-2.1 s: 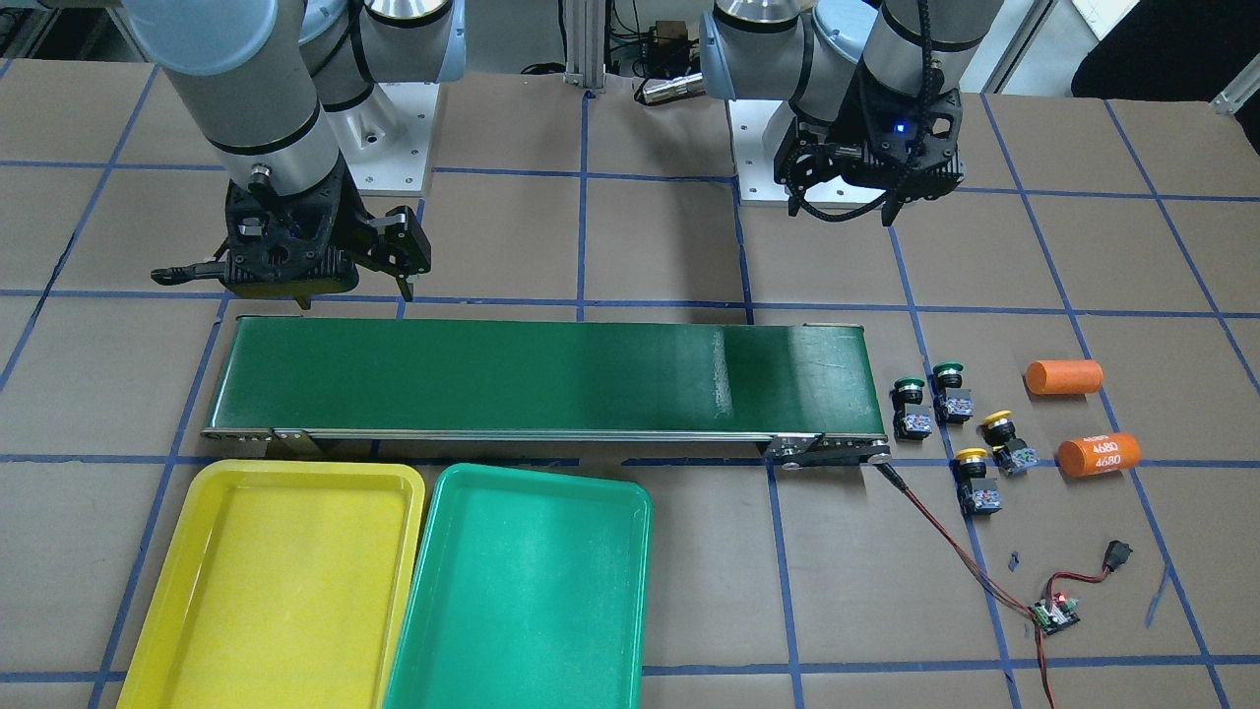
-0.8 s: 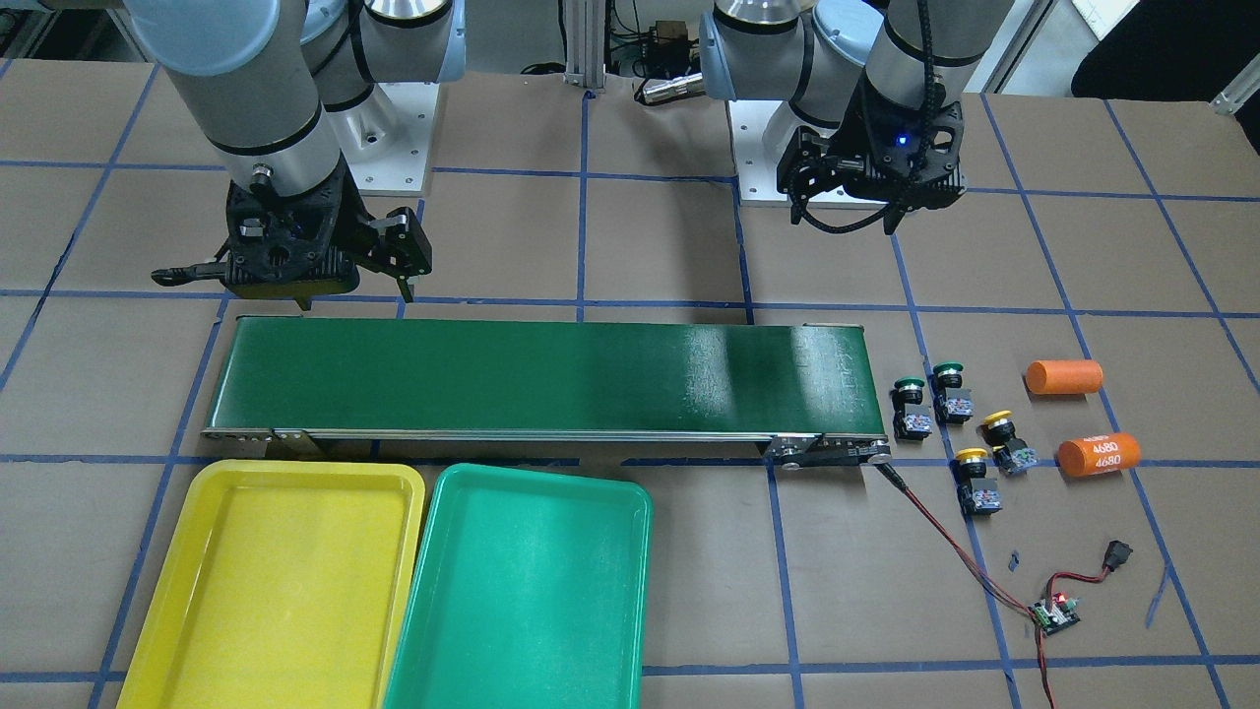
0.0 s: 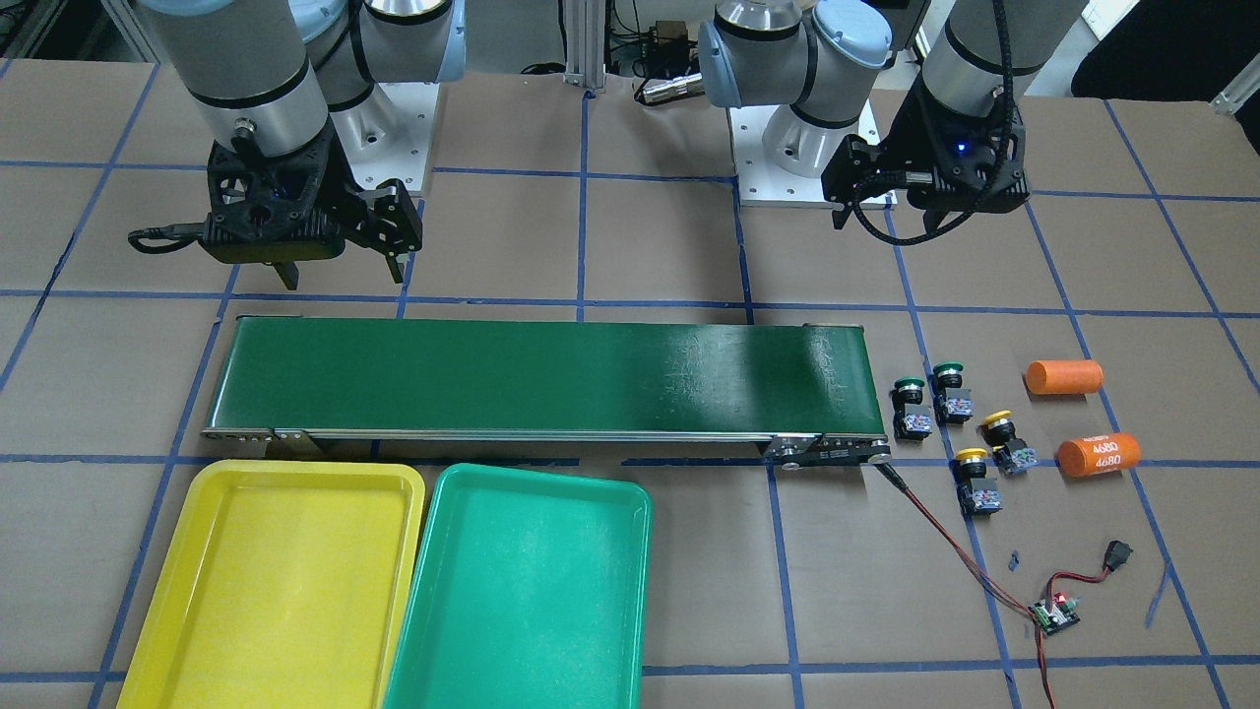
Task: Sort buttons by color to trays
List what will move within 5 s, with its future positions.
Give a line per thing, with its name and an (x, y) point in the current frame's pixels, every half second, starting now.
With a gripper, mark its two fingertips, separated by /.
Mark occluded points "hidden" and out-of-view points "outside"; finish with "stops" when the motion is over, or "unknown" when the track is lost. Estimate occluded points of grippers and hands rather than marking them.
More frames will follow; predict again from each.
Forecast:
robot's left gripper: (922, 229)/(839, 226) (964, 251)/(881, 248) (1091, 320)/(1010, 320) (1144, 405)/(1066, 407) (1166, 449)/(1093, 450) (1169, 471)/(1098, 472) (1165, 467)/(1098, 471) (1161, 467)/(1096, 472) (1151, 465)/(1089, 471) stops
robot's right gripper: (397, 278)/(300, 283) (372, 264)/(270, 265) (397, 257)/(297, 263) (409, 257)/(311, 266) (409, 256)/(310, 264) (392, 258)/(291, 263) (379, 262)/(275, 265) (377, 264)/(273, 267) (379, 262)/(276, 264) (388, 266)/(287, 271) (389, 268)/(288, 273)

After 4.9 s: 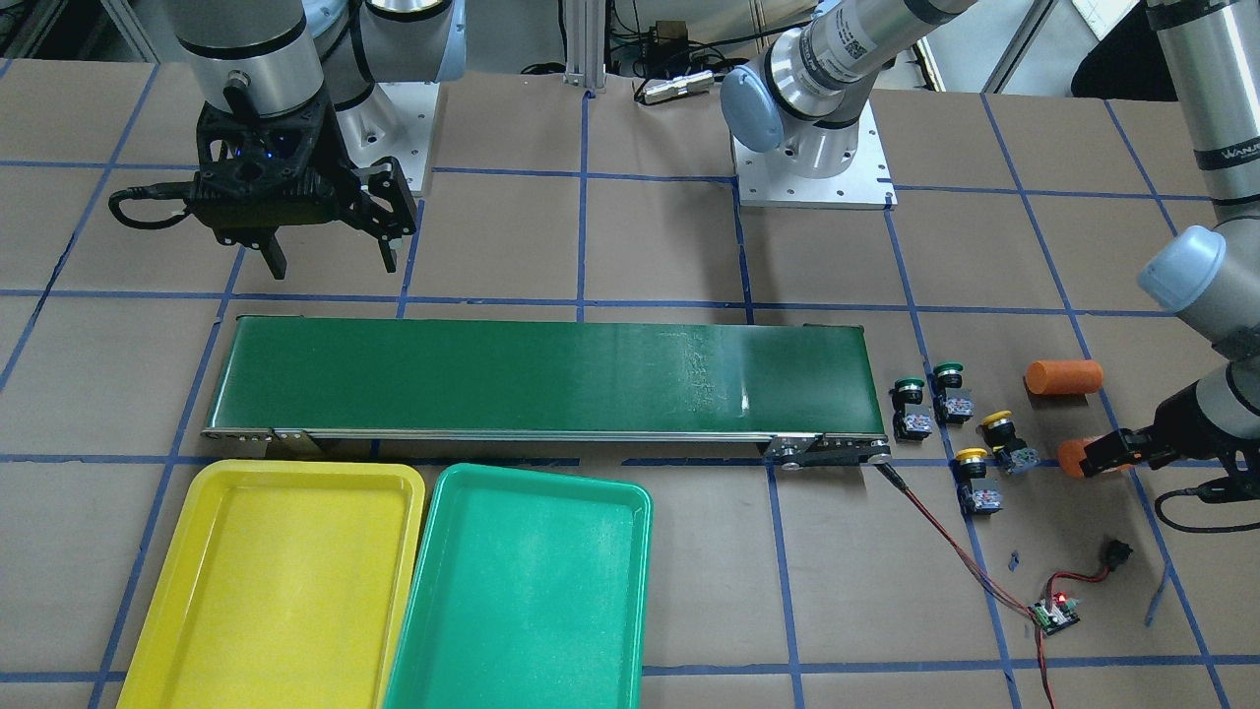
orange cylinder marked 4680: (1099, 455) (1099, 455) (1099, 454) (1105, 448) (1112, 442) (1022, 426) (917, 408) (859, 392) (830, 386) (818, 384) (804, 381)
robot's left gripper: (1147, 463)/(1086, 470) (1138, 463)/(1079, 470) (1129, 462)/(1070, 468) (1123, 456)/(1069, 461) (1161, 452)/(1097, 454) (1064, 444)/(990, 436) (912, 404)/(844, 396) (877, 396)/(812, 387) (865, 392)/(801, 382) (869, 381)/(799, 370) (995, 386)/(916, 376)
robot's right gripper: (389, 268)/(287, 273) (388, 271)/(286, 276) (387, 273)/(283, 278) (387, 273)/(284, 279) (384, 273)/(280, 279) (377, 283)/(269, 288) (372, 291)/(262, 297) (364, 293)/(252, 298) (369, 295)/(258, 301) (371, 296)/(261, 302) (375, 301)/(268, 307)

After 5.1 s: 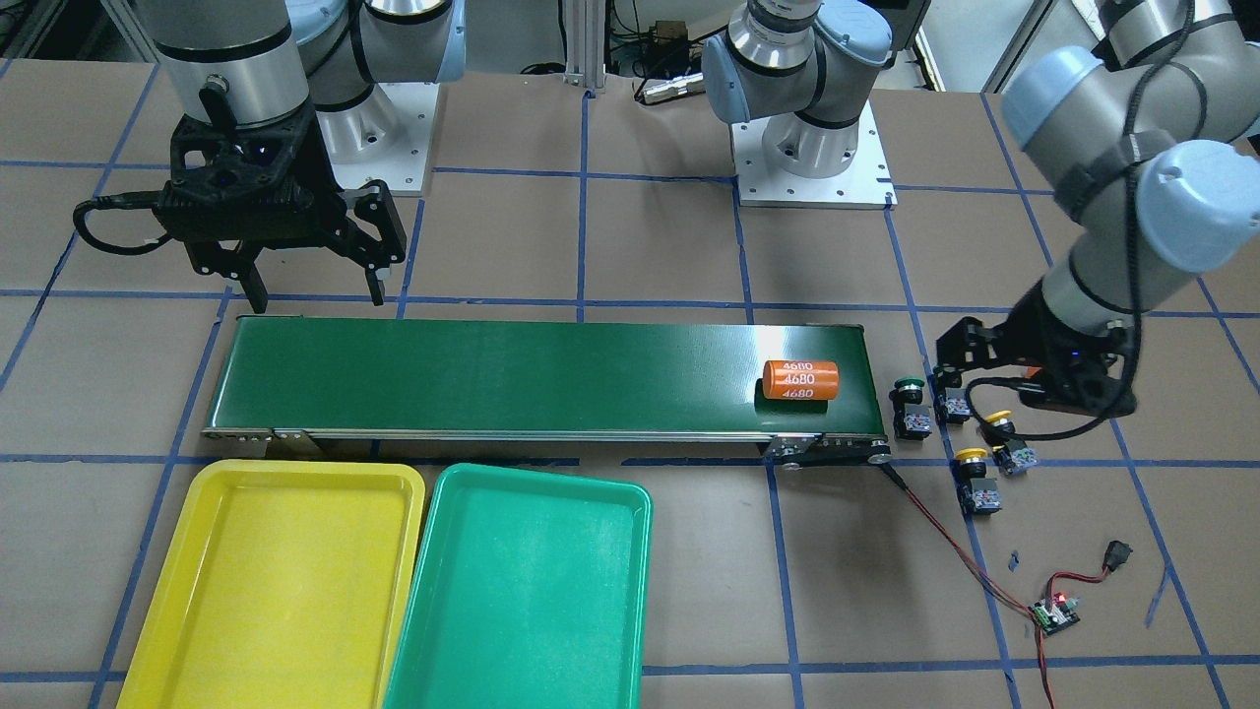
orange cylinder marked 4680: (801, 380) (787, 380) (773, 380) (758, 380) (744, 379) (730, 378) (717, 378) (703, 378) (689, 378) (674, 378) (660, 378)
plain orange cylinder: (1063, 376) (1063, 376) (1063, 376) (1063, 376) (1063, 376) (1063, 376) (1063, 376) (1061, 376) (1034, 377) (1002, 379) (964, 379)
robot's left gripper: (1025, 387)/(945, 377) (1133, 382)/(1061, 373) (1124, 382)/(1062, 375) (1115, 382)/(1056, 377) (1106, 385)/(1049, 380) (1101, 386)/(1045, 381) (1096, 387)/(1040, 382) (1088, 387)/(1035, 382) (1107, 384)/(1053, 379) (1119, 406)/(1050, 394) (986, 392)/(919, 382)
robot's right gripper: (376, 301)/(268, 308) (377, 302)/(270, 308) (376, 302)/(269, 309) (377, 302)/(269, 308) (377, 303)/(270, 309) (379, 309)/(273, 316) (381, 313)/(275, 320) (381, 316)/(275, 323) (382, 327)/(276, 334) stops

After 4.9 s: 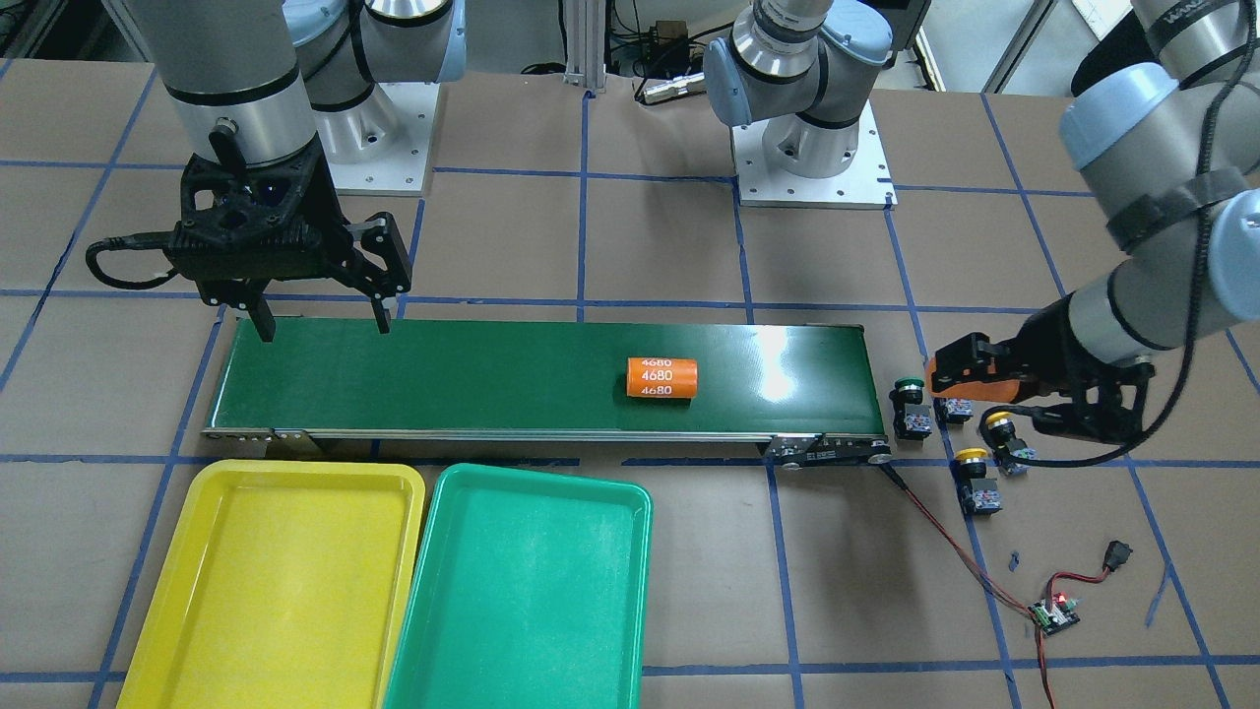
orange cylinder marked 4680: (661, 378) (647, 378) (633, 378) (618, 378) (605, 377) (592, 376) (578, 376) (565, 376) (552, 376) (538, 376) (524, 376)
plain orange cylinder: (974, 380) (883, 371) (840, 371) (827, 377) (814, 377) (802, 376) (789, 375) (776, 374) (763, 374) (750, 374) (737, 374)
robot's left gripper: (1004, 394)/(936, 385) (897, 378)/(833, 371) (863, 380)/(800, 373) (857, 379)/(795, 372) (870, 380)/(802, 371) (977, 393)/(903, 390) (1104, 426)/(1030, 423) (1091, 442)/(1032, 443) (1066, 444)/(1011, 446) (1042, 445)/(993, 447) (1028, 449)/(1001, 450)

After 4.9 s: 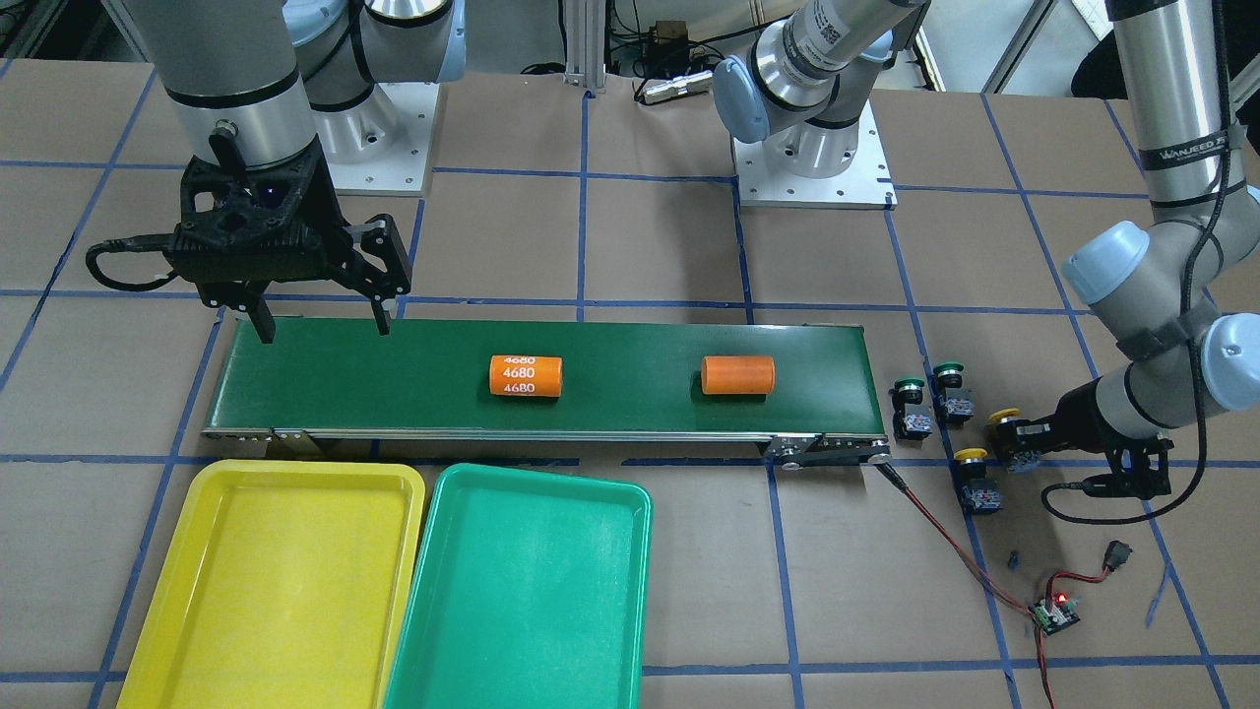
orange cylinder marked 4680: (526, 376) (511, 376) (498, 376) (485, 376) (472, 374) (460, 374) (446, 374) (433, 374) (419, 374) (404, 374) (390, 374)
plain orange cylinder: (738, 374) (724, 374) (712, 374) (700, 374) (687, 374) (676, 374) (663, 374) (650, 374) (636, 373) (622, 372) (609, 370)
yellow-capped push button: (1014, 441) (1043, 425) (957, 404) (876, 389) (846, 394) (832, 396) (818, 395) (805, 394) (792, 393) (779, 393) (766, 392)
robot's left gripper: (1026, 449)/(998, 451) (1056, 440)/(1024, 440) (973, 412)/(937, 407) (887, 400)/(854, 393) (859, 399)/(828, 393) (873, 400)/(817, 390) (963, 420)/(888, 410) (1050, 463)/(972, 454) (1043, 497)/(971, 485) (1022, 503)/(955, 491) (994, 501)/(961, 495)

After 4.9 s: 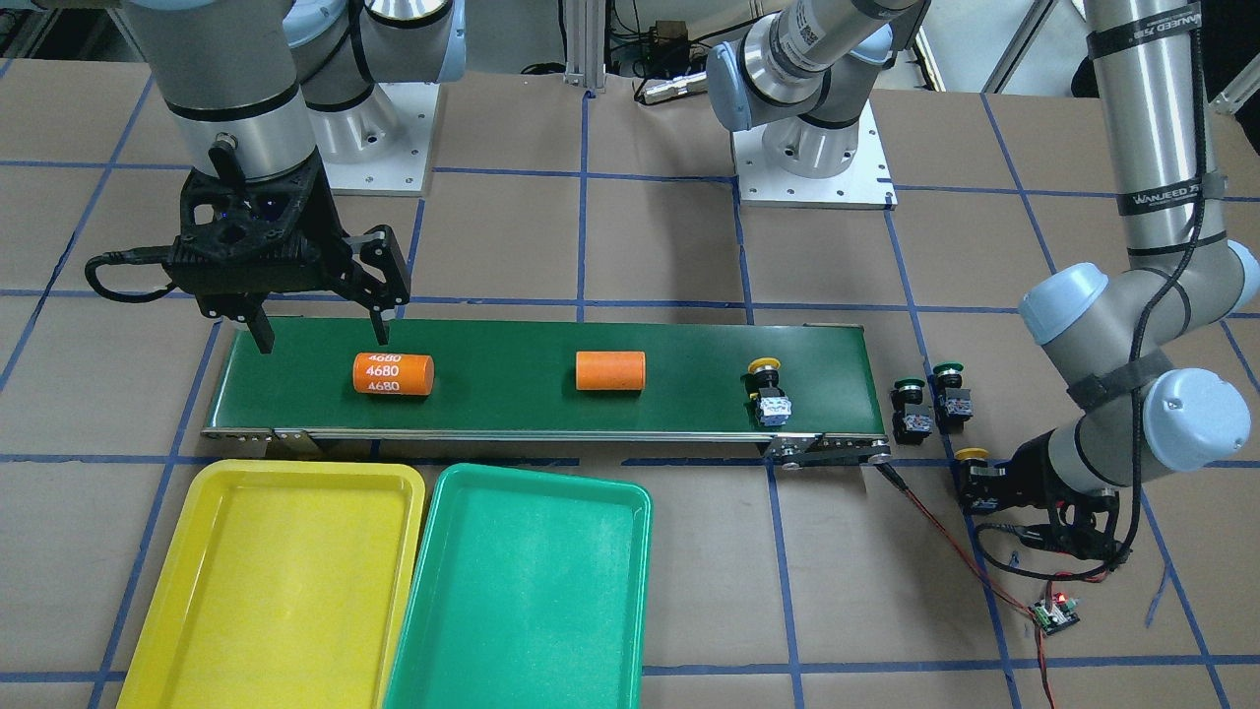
orange cylinder marked 4680: (392, 374) (377, 374) (363, 374) (349, 373) (334, 372) (320, 372) (305, 372) (290, 372) (276, 372) (262, 372) (250, 372)
plain orange cylinder: (610, 370) (596, 370) (582, 370) (567, 370) (553, 370) (541, 370) (526, 370) (512, 370) (498, 369) (485, 369) (472, 368)
yellow-capped push button: (768, 392) (754, 392) (739, 392) (726, 392) (712, 392) (698, 392) (685, 392) (671, 392) (658, 391) (644, 391) (632, 390)
yellow-capped push button: (976, 483) (961, 451) (945, 420) (914, 397) (875, 386) (853, 396) (836, 397) (819, 398) (805, 397) (792, 396) (780, 396)
robot's left gripper: (999, 502)/(957, 495) (1005, 490)/(975, 485) (1000, 447)/(966, 442) (921, 417)/(887, 412) (890, 406)/(859, 401) (870, 414)/(839, 409) (893, 403)/(824, 392) (990, 411)/(913, 405) (1039, 416)/(968, 403) (1018, 411)/(962, 401) (993, 409)/(945, 400)
robot's right gripper: (380, 340)/(274, 347) (382, 339)/(276, 346) (404, 333)/(301, 344) (372, 326)/(264, 330) (357, 307)/(244, 305) (396, 279)/(293, 284) (429, 280)/(336, 290) (457, 281)/(367, 290) (464, 291)/(379, 299) (453, 306)/(365, 313) (448, 309)/(360, 314)

